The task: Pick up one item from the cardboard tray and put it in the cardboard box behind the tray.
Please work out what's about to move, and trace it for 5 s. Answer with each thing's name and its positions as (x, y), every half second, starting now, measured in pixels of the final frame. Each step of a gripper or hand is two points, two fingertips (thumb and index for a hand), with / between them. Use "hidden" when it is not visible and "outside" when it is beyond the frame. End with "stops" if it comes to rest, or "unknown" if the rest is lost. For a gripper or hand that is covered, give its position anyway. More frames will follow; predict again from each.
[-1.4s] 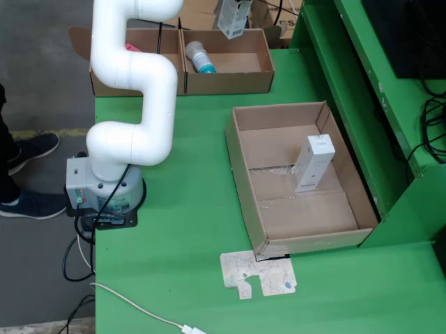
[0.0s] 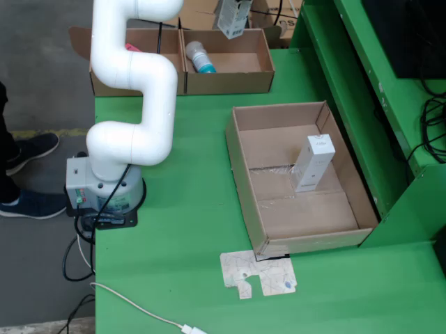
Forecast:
white printed carton: (236, 13) (234, 14) (231, 15) (230, 14) (232, 8) (228, 4) (233, 4) (228, 12) (225, 26) (222, 36) (226, 33)
black two-finger gripper: outside outside (245, 4)/(227, 0) (244, 3)/(226, 0) outside outside outside (240, 10)/(223, 2) (237, 23)/(221, 13) (233, 33)/(219, 22) (238, 30)/(223, 19)

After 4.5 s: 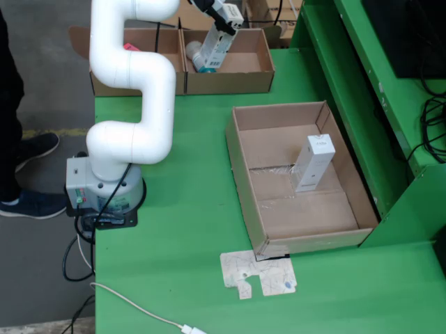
white printed carton: (222, 36) (226, 33) (230, 31) (232, 30) (232, 30) (232, 30) (232, 30) (233, 35) (236, 48) (238, 61) (238, 70)
black two-finger gripper: (233, 33)/(219, 22) (238, 30)/(223, 19) (241, 29)/(226, 18) (244, 29)/(229, 17) (244, 29)/(229, 17) (244, 29)/(229, 17) (244, 29)/(229, 17) (244, 29)/(225, 15) (244, 30)/(215, 9) (245, 31)/(205, 4) (244, 34)/(202, 3)

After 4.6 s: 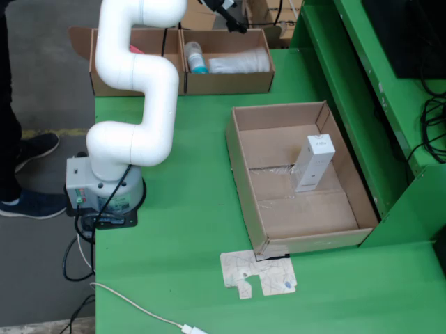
white printed carton: (239, 64) (238, 71) stops
black two-finger gripper: (245, 31)/(203, 3) (244, 35)/(201, 3) (243, 36)/(201, 3) (243, 36)/(201, 3) (246, 42)/(206, 6) (248, 48)/(213, 10) (248, 54)/(218, 13) (247, 59)/(223, 16) (248, 60)/(228, 17) (247, 62)/(230, 19) (248, 66)/(234, 23)

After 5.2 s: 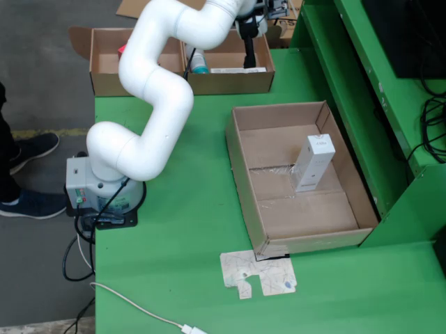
black two-finger gripper: (249, 68)/(236, 25) (245, 81)/(238, 38) (242, 96)/(236, 51) (243, 118)/(240, 70) (246, 134)/(244, 86) (248, 152)/(245, 103) (251, 172)/(244, 123) (253, 193)/(243, 143) stops
human hand: outside outside outside outside outside outside outside outside (181, 324)/(185, 306) (204, 310)/(212, 287) (204, 310)/(211, 287)

